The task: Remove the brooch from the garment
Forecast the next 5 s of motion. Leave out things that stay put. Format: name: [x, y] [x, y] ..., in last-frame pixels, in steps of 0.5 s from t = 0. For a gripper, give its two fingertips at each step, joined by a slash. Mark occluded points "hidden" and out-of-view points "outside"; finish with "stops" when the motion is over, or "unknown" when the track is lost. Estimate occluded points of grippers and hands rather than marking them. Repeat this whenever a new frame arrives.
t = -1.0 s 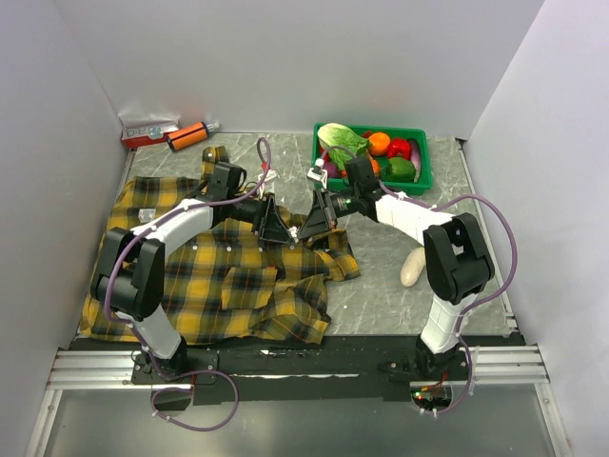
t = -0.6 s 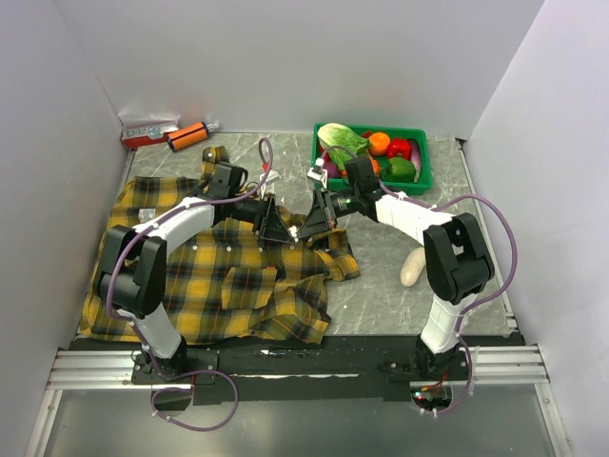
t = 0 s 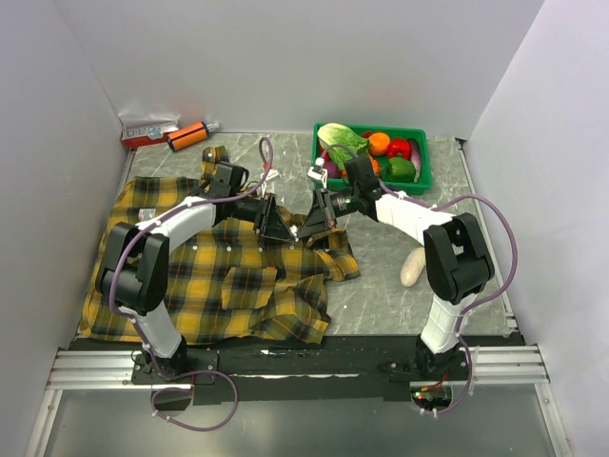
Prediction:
small silver-white brooch: [294, 232] [294, 231] [292, 229] [285, 227] [295, 205] hidden hidden hidden hidden hidden hidden
robot's left gripper: [294, 238]/[294, 239] [295, 238]/[295, 238] [296, 237]/[296, 238] [266, 194]/[268, 204] [234, 166]/[247, 170] [240, 135]/[258, 138] [252, 143]/[271, 146] [244, 147]/[266, 151] [246, 155]/[268, 160] [249, 155]/[271, 161] [250, 155]/[272, 162]
robot's right gripper: [296, 235]/[296, 235] [296, 235]/[296, 235] [294, 232]/[294, 232] [290, 227]/[290, 227] [301, 208]/[301, 208] [392, 220]/[392, 220] [475, 284]/[475, 284] [481, 282]/[481, 282] [474, 284]/[474, 284] [468, 283]/[468, 283] [461, 281]/[461, 281]

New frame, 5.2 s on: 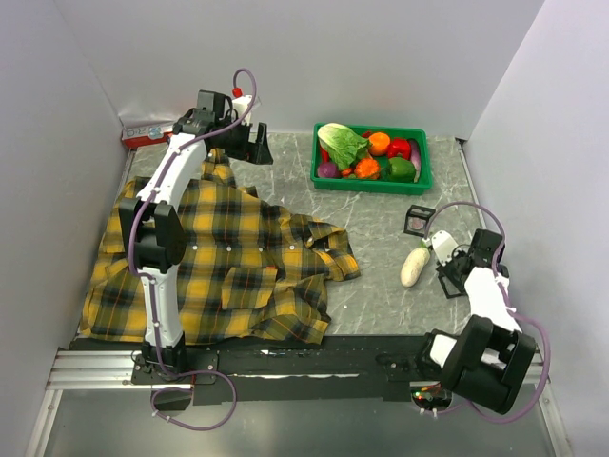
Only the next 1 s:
robot's right gripper: [459, 282]/[460, 281] [447, 289]/[454, 282] [415, 274]/[436, 249]

